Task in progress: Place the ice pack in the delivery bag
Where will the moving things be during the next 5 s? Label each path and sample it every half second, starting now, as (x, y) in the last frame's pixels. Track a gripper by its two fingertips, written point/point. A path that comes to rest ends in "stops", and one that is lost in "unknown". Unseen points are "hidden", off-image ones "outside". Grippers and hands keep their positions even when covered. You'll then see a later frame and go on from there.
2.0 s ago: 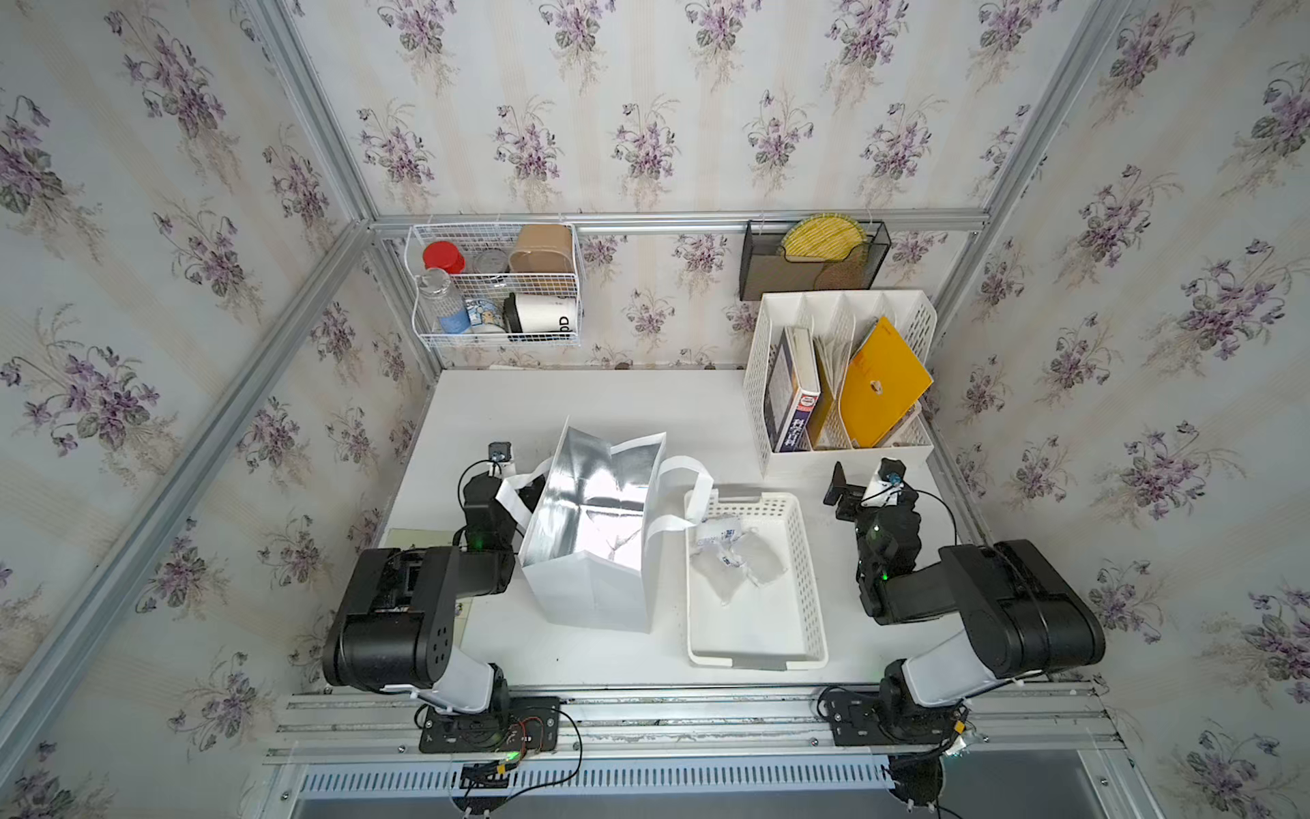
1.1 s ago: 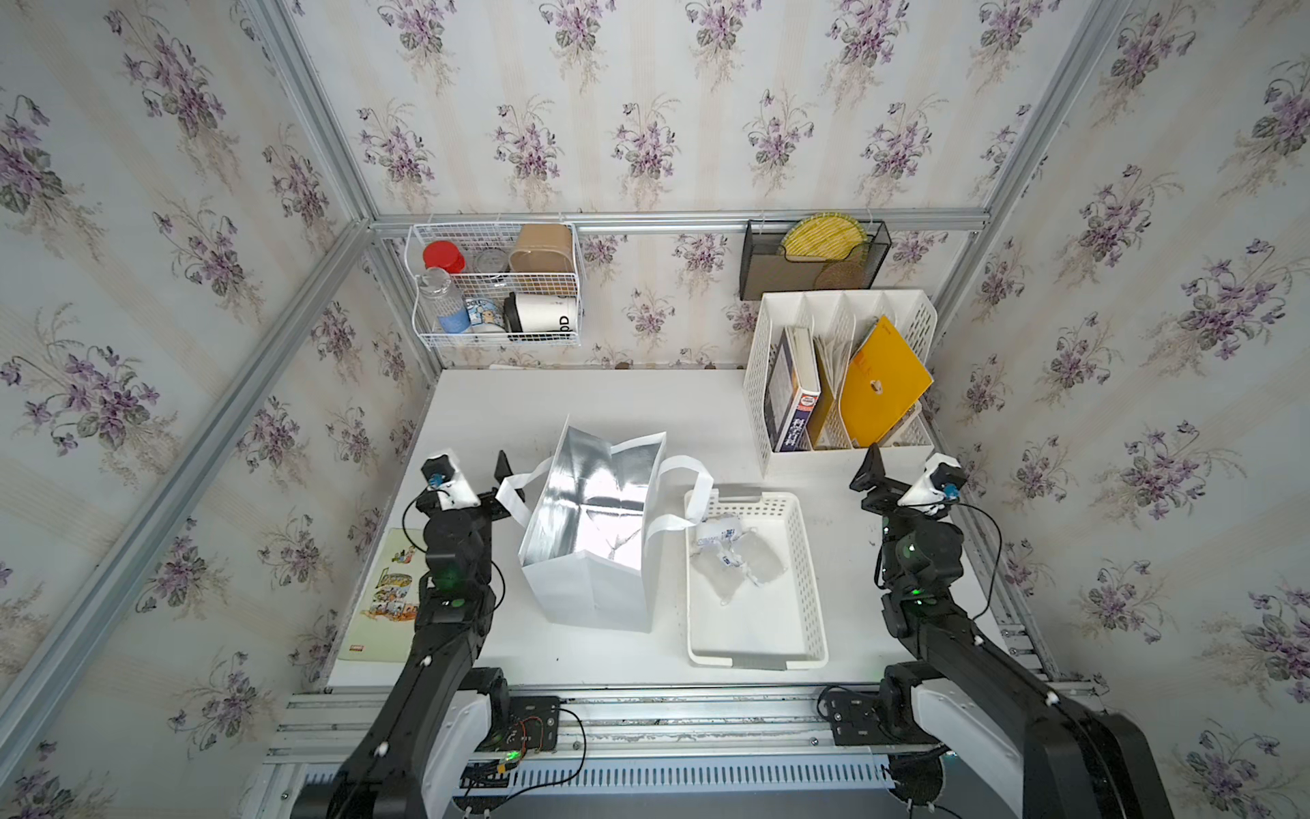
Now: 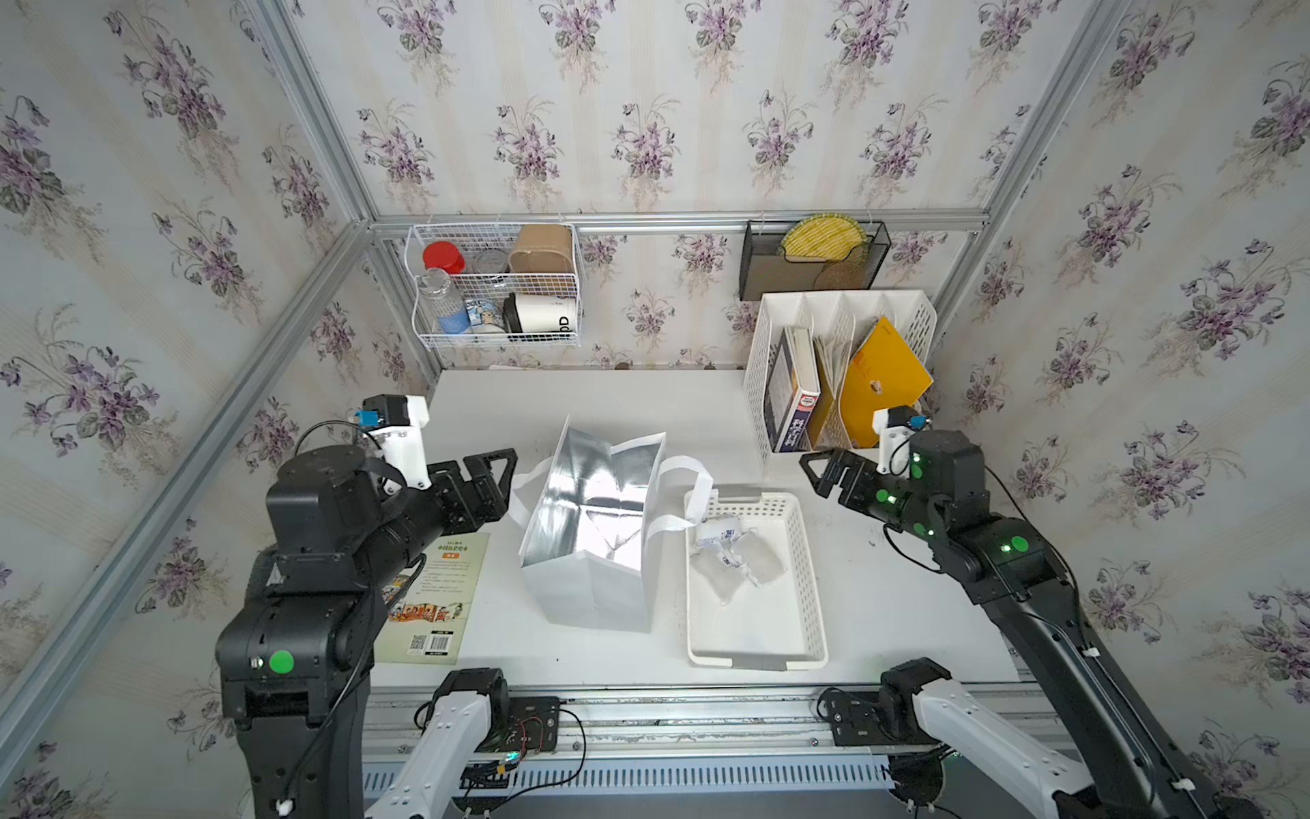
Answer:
white insulated delivery bag: (598, 528) (598, 528) (598, 528) (596, 528) (594, 528) (570, 508) (563, 511) (561, 512) (562, 515) (567, 517) (575, 517)
robot's left gripper: (459, 463)/(513, 452) (522, 474)/(568, 480) (517, 476)/(559, 479) (527, 479)/(565, 481) (543, 481)/(544, 481) (528, 463)/(530, 463) (537, 469)/(539, 469) (541, 466)/(542, 465) (546, 470)/(548, 470) (550, 470)/(552, 470) (557, 465)/(559, 465)
robot's right gripper: (802, 460)/(845, 477) (739, 480)/(785, 484) (684, 492)/(726, 487) (662, 499)/(700, 494) (671, 507)/(701, 504) (678, 496)/(703, 495) (688, 501)/(726, 498) (773, 525)/(826, 536) (794, 536)/(837, 551) (815, 508)/(855, 525) (777, 526)/(818, 531)

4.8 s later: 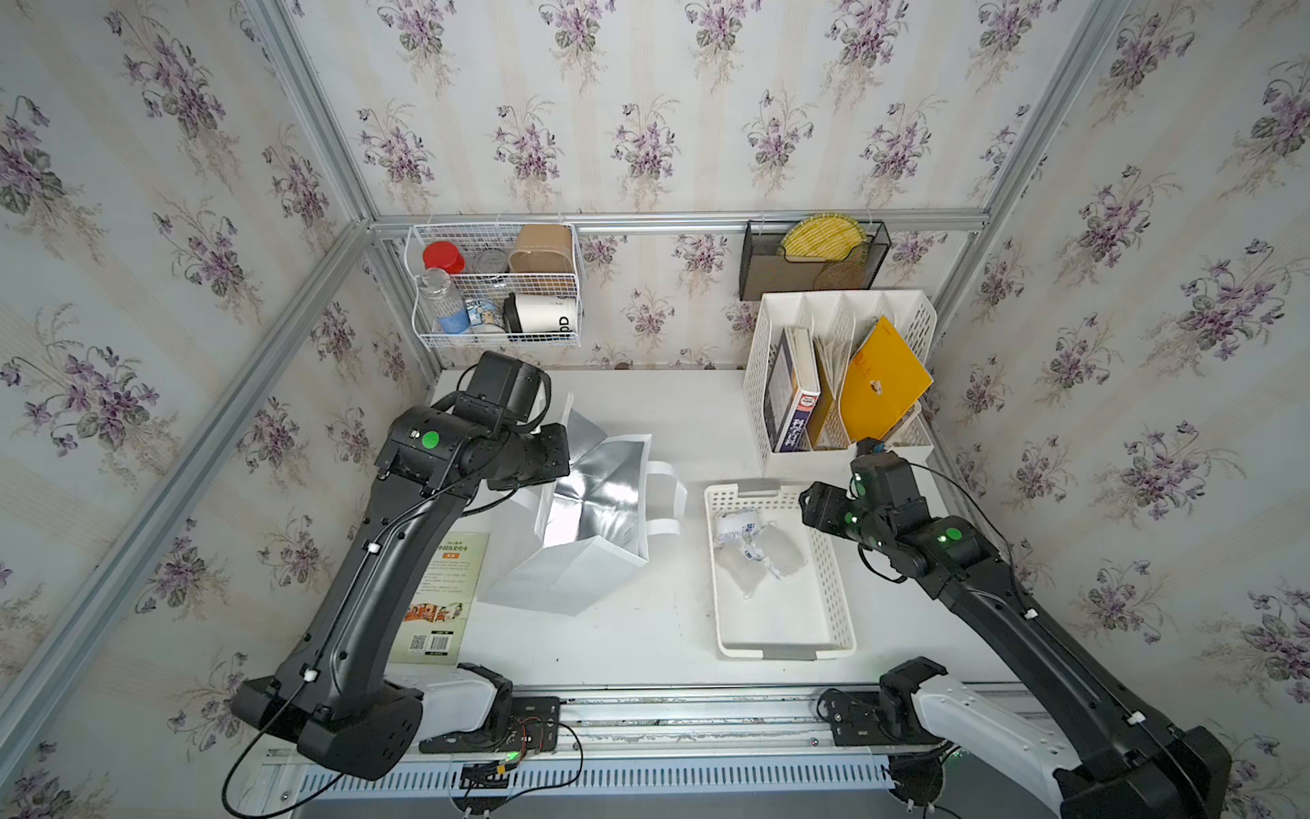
translucent ice pack: (780, 551) (780, 551) (780, 551) hidden hidden hidden (780, 504) (769, 484) (711, 456) (647, 456) (617, 473)
robot's left gripper: (556, 461)/(558, 461) (566, 465)/(567, 465) (574, 467)/(576, 467) (578, 462)/(579, 461) (580, 462)/(581, 461) (582, 463)/(583, 463) (581, 466)/(583, 465) (587, 467)/(588, 467) (589, 464)/(590, 464) (584, 473)/(586, 472) (575, 483)/(576, 482)
robot's right gripper: (801, 498)/(841, 509) (771, 547)/(812, 550) (765, 548)/(805, 551) (761, 549)/(802, 552) (753, 547)/(794, 550) (762, 546)/(792, 550) (765, 535)/(793, 540) (761, 487)/(787, 491) (685, 469)/(712, 465) (630, 463)/(658, 455) (596, 504)/(619, 493)

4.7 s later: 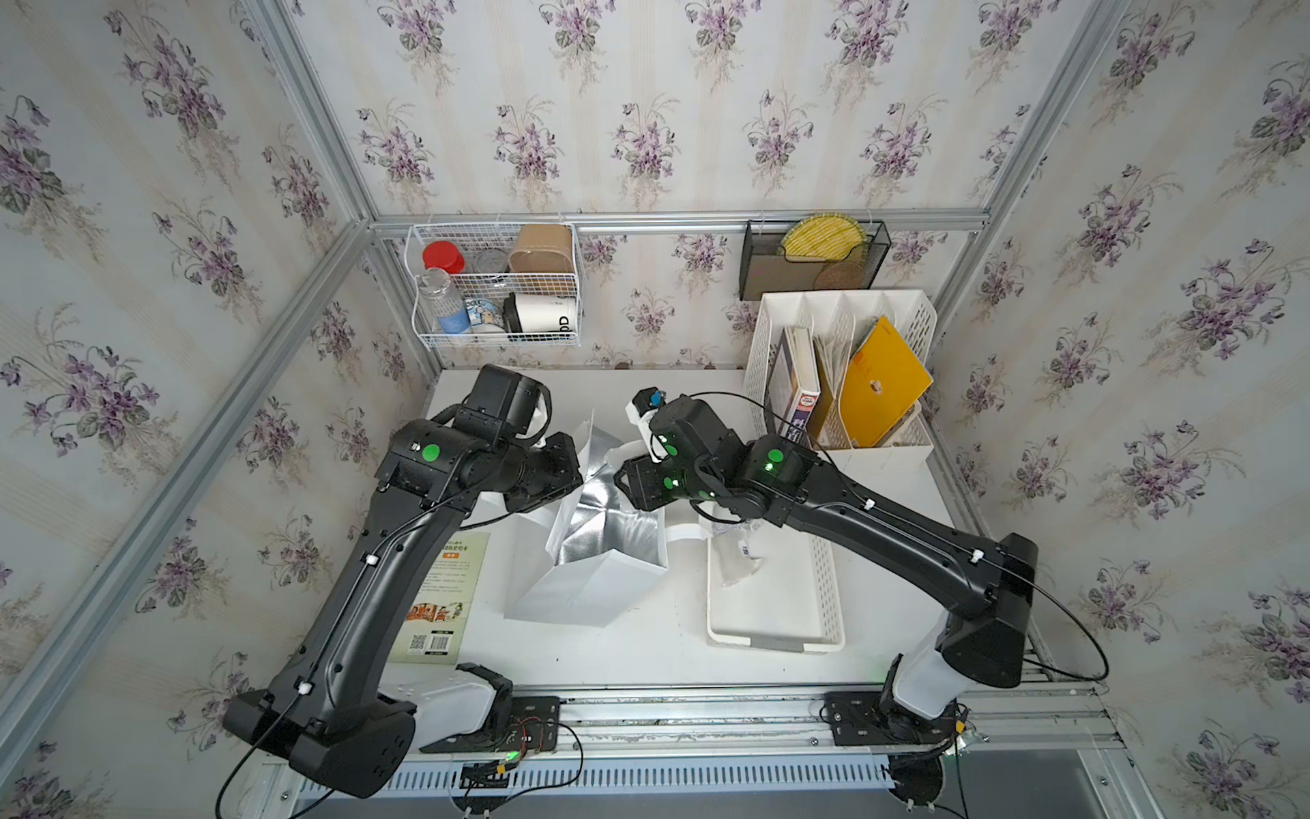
white insulated delivery bag: (589, 530) (584, 535) (578, 539) (573, 538) (565, 532) (563, 529) (568, 530) (579, 530) (585, 530) (596, 527) (606, 524)
translucent ice pack: (626, 463) (611, 480) (596, 497) (589, 502) hidden hidden hidden hidden hidden hidden hidden
robot's left gripper: (579, 480)/(581, 480) (569, 486)/(571, 485) (553, 495)/(555, 494) (564, 485)/(565, 485) (568, 486)/(570, 485) (572, 485)/(573, 484) (588, 480)/(589, 479) (585, 491)/(586, 490) (585, 481)/(587, 481) stops
robot's right gripper: (615, 480)/(641, 470) (594, 510)/(616, 500) (601, 534)/(620, 524) (596, 529)/(614, 519) (590, 541)/(608, 528) (594, 542)/(611, 530) (587, 549)/(603, 539) (572, 547)/(589, 538) (567, 545)/(610, 523) (620, 510)/(666, 490) (742, 502)/(793, 503)

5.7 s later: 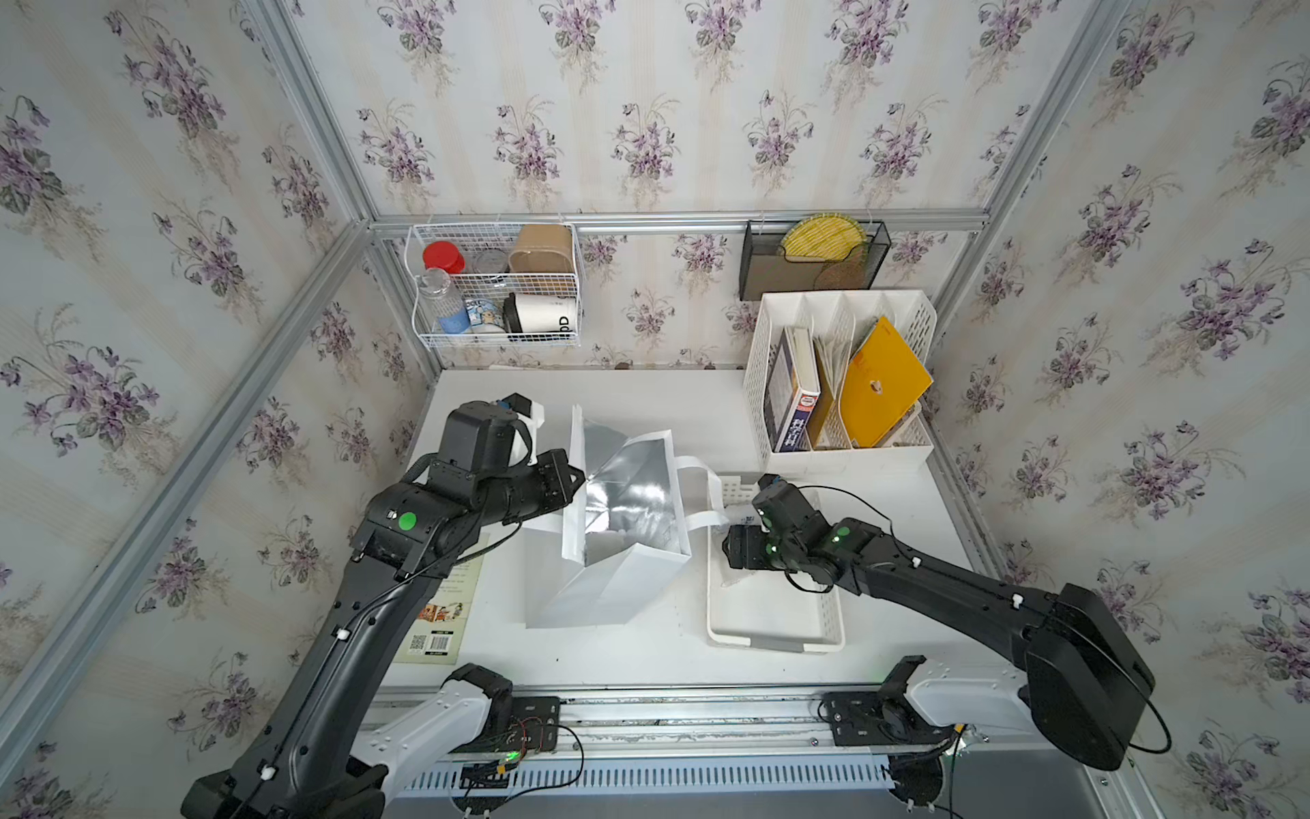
translucent ice pack: (737, 557) (737, 557) (737, 557) (737, 557) (751, 550) (774, 506) (712, 466) (640, 472) (607, 495) hidden hidden
robot's right gripper: (725, 546)/(766, 547) (721, 558)/(761, 557) (720, 560)/(758, 559) (719, 555)/(749, 554) (737, 555)/(766, 556) (766, 499)/(797, 503) (692, 463)/(725, 457) (616, 489)/(647, 475) (602, 523)/(632, 507) (590, 528)/(627, 509) (609, 507)/(653, 488)

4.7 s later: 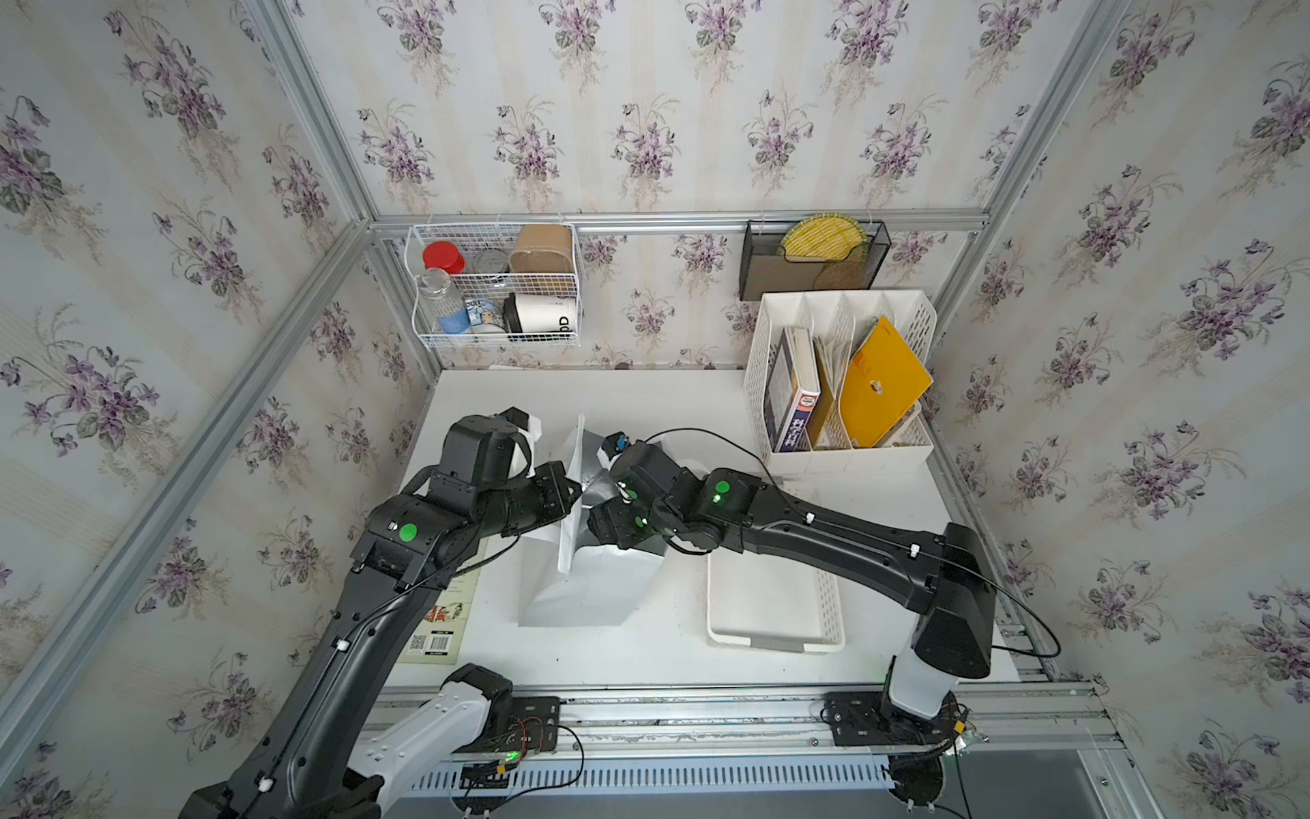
ice pack with blue print: hidden hidden (737, 518) (737, 518) (737, 518) (737, 518) (745, 526) (761, 542) stops
robot's right gripper: (590, 525)/(631, 504) (671, 482)/(721, 471) (770, 509)/(811, 530) (741, 508)/(779, 538) (734, 500)/(767, 526) (728, 504)/(760, 530) (734, 511)/(759, 532) (767, 527)/(792, 546) (756, 511)/(794, 540) (753, 528)/(790, 554) (754, 536)/(786, 556)

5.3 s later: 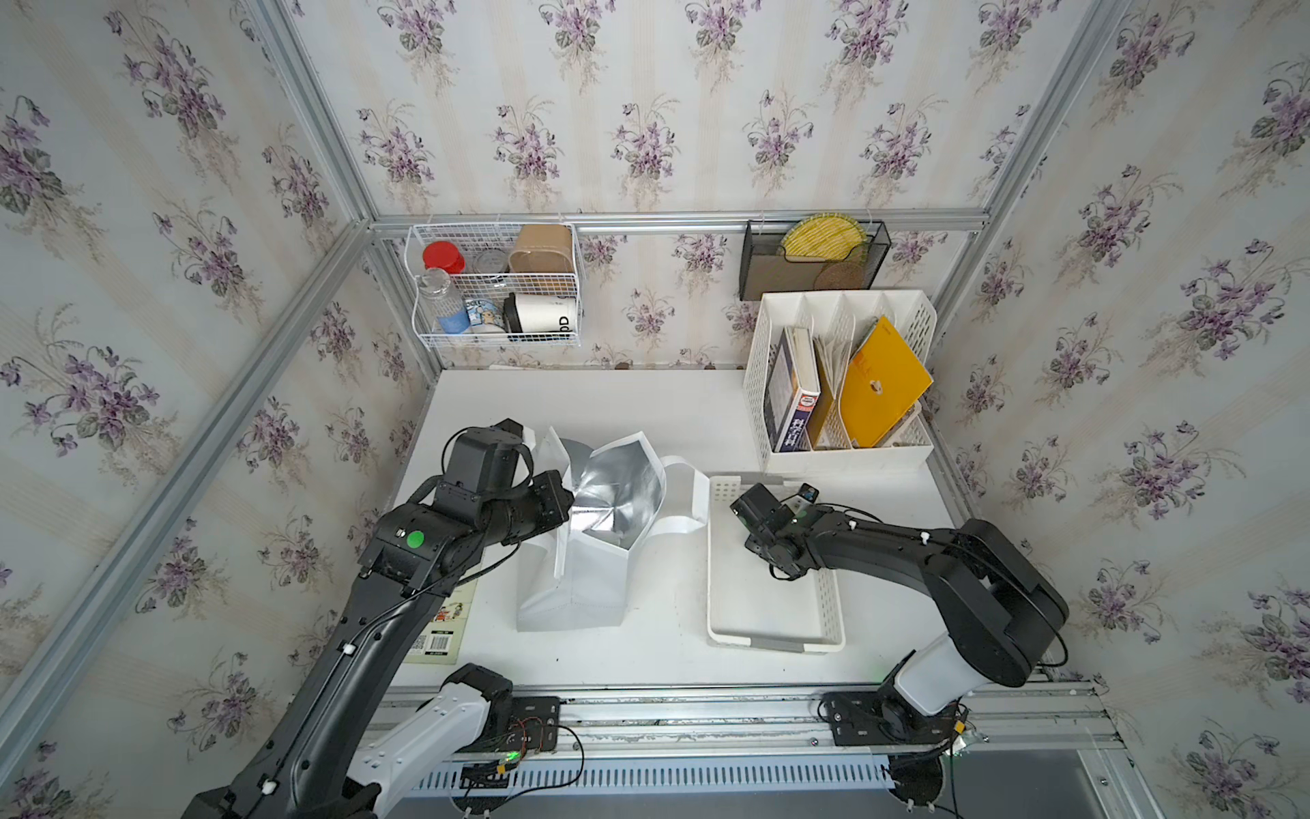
white insulated delivery bag: (587, 526) (587, 527) (587, 528) (585, 530) (583, 530) (581, 530) (583, 530) (590, 531) (603, 532) (615, 540) (624, 549)
ice pack with blue print: (759, 541) (756, 503) (751, 457) (667, 466) (612, 473) (603, 480) (598, 487) hidden hidden hidden hidden
robot's left gripper: (570, 498)/(572, 497) (569, 499)/(571, 499) (567, 500)/(569, 500) (563, 503)/(564, 502) (563, 505)/(564, 505) (563, 506)/(565, 505) (563, 505)/(565, 504) (560, 507)/(561, 507) (555, 500)/(557, 500) (577, 476)/(579, 476) (590, 477)/(591, 477)
robot's right gripper: (763, 539)/(787, 553) (772, 523)/(797, 533) (735, 472)/(756, 473) (612, 489)/(637, 478) (605, 490)/(631, 479) (601, 505)/(627, 493) (598, 492)/(647, 472) (633, 476)/(683, 462) (644, 478)/(646, 477) (651, 512)/(653, 511) (669, 511)/(671, 510)

